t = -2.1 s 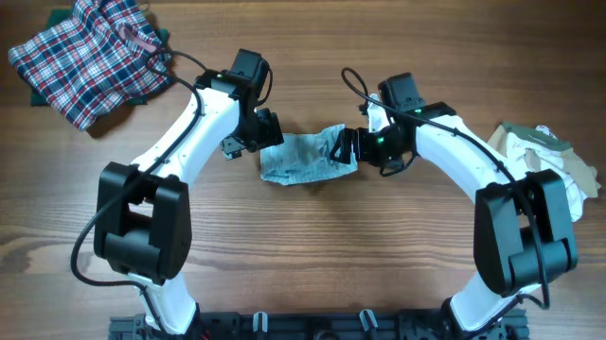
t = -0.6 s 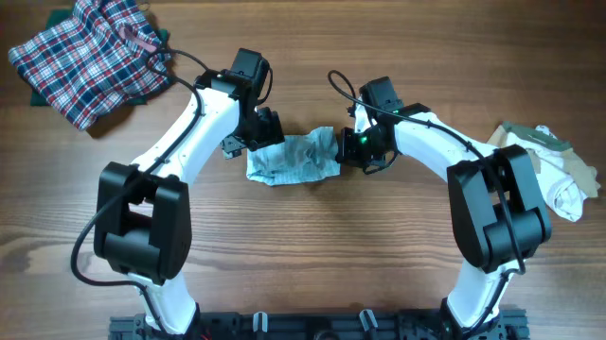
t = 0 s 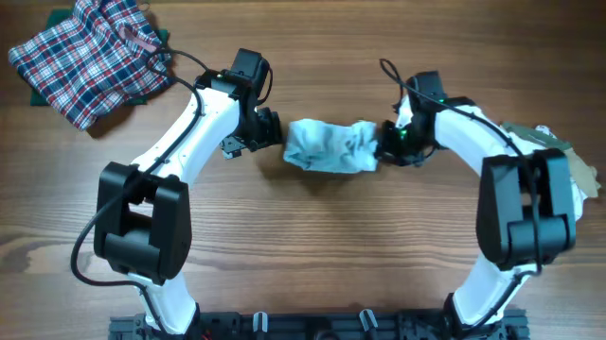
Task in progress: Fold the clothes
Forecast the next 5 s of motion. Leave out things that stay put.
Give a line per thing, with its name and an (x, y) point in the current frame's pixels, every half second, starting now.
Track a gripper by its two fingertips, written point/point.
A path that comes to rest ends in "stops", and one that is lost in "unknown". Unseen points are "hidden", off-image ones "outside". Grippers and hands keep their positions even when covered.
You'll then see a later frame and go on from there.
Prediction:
light blue striped cloth: (330, 147) (352, 145) (341, 144) (325, 140) (319, 139) (324, 142) (331, 145) (337, 148) (328, 155) (305, 164) (311, 163)
robot's left gripper: (243, 152)/(276, 143) (244, 149)/(277, 139) (248, 149)/(282, 140) (254, 153)/(289, 145) (261, 147)/(295, 140) (274, 148)/(307, 142) (301, 162)/(336, 161) (297, 165)/(334, 164) (269, 160)/(312, 155) (258, 156)/(300, 149) (236, 158)/(279, 149)
robot's right gripper: (378, 158)/(378, 158) (395, 146)/(395, 146) (369, 139)/(370, 139) (342, 132)/(342, 132) (342, 133)/(342, 133) (342, 132)/(342, 132) (351, 128)/(351, 129) (353, 136)/(353, 136) (346, 144)/(347, 144) (321, 157)/(321, 157) (332, 154)/(332, 154)

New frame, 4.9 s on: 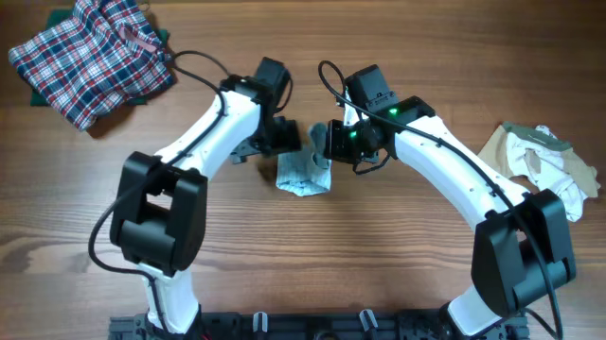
light blue striped cloth: (305, 164) (337, 157) (358, 148) (345, 148) (343, 155) (350, 158) stops
robot's left gripper: (249, 158)/(291, 150) (217, 159)/(259, 147) stops
robot's right gripper: (327, 153)/(327, 153) (376, 146)/(376, 146) (401, 137)/(401, 137) (366, 138)/(366, 138) (345, 143)/(345, 143) (349, 145)/(370, 151) (375, 156)/(416, 166) (368, 163)/(406, 173) (362, 157)/(397, 168) (363, 158)/(392, 167) (382, 163)/(382, 163)

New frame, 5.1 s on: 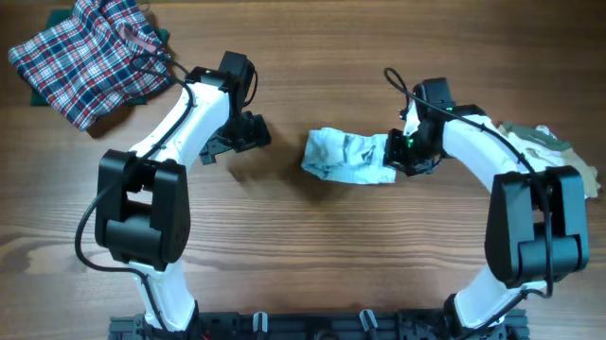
light blue striped cloth: (348, 158) (398, 154) (388, 150) (360, 151) (354, 151) (348, 150) (338, 148) (326, 147) stops
robot's left gripper: (217, 160)/(258, 147) (217, 160)/(258, 147) (217, 159)/(259, 146) (217, 160)/(259, 147) (217, 159)/(259, 147) (217, 159)/(259, 146) (217, 158)/(259, 146) (217, 158)/(259, 146) (217, 158)/(259, 146) (211, 156)/(253, 144) (195, 153)/(236, 139)
robot's right gripper: (385, 164)/(386, 164) (436, 154)/(437, 154) (404, 134)/(404, 134) (369, 145)/(370, 145) (340, 143)/(362, 148) (326, 134)/(350, 140) (307, 122)/(335, 128) (284, 134)/(319, 139) (270, 146)/(310, 151) (276, 139)/(315, 146) (343, 108)/(343, 108)

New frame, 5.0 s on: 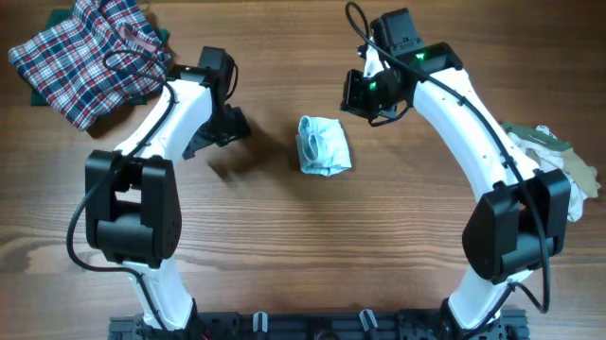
robot's right gripper: (343, 108)/(343, 108) (325, 135)/(326, 135) (318, 142)/(318, 142) (300, 160)/(300, 160) (306, 128)/(306, 128) (307, 134)/(307, 135) (305, 156)/(305, 156) (310, 161)/(311, 162) (302, 139)/(302, 139) (307, 133)/(310, 134) (308, 137)/(309, 137)

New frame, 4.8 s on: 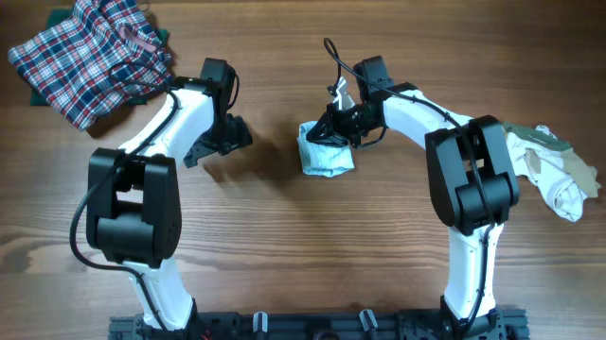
light blue striped cloth: (326, 148) (326, 148) (326, 148) (326, 148) (330, 148) (333, 147) (334, 147) (324, 138) (291, 105) (229, 42) (96, 24)
robot's left gripper: (198, 162)/(238, 147) (218, 164)/(257, 149) (259, 148)/(293, 131) (294, 156)/(325, 141) (308, 155)/(336, 139) (314, 156)/(329, 147) (320, 155)/(320, 154) (313, 147)/(313, 147) (281, 108)/(281, 108) (218, 52)/(218, 51) (102, 40)/(103, 40)
robot's right gripper: (308, 139)/(310, 140) (302, 112)/(317, 119) (366, 85)/(391, 100) (390, 102)/(419, 116) (390, 104)/(420, 118) (390, 106)/(420, 119) stops

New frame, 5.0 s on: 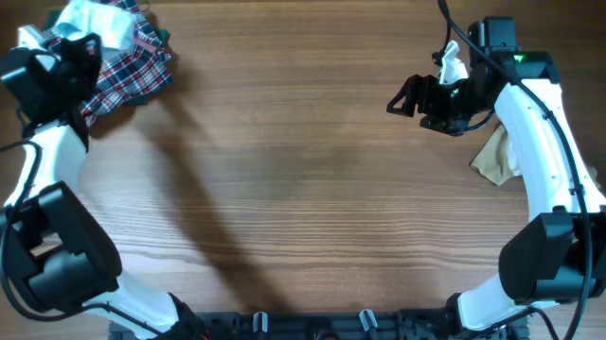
light blue striped cloth: (96, 24) (54, 41) (62, 47) (73, 60) stops
robot's left gripper: (102, 40)/(103, 40) (58, 51)/(59, 50) (69, 59)/(69, 59) (87, 84)/(86, 51) (90, 86)/(87, 51) (74, 81)/(71, 39) (47, 54)/(47, 54) (71, 72)/(71, 72) (58, 35)/(58, 33) (98, 62)/(99, 59) (96, 55)/(98, 49)

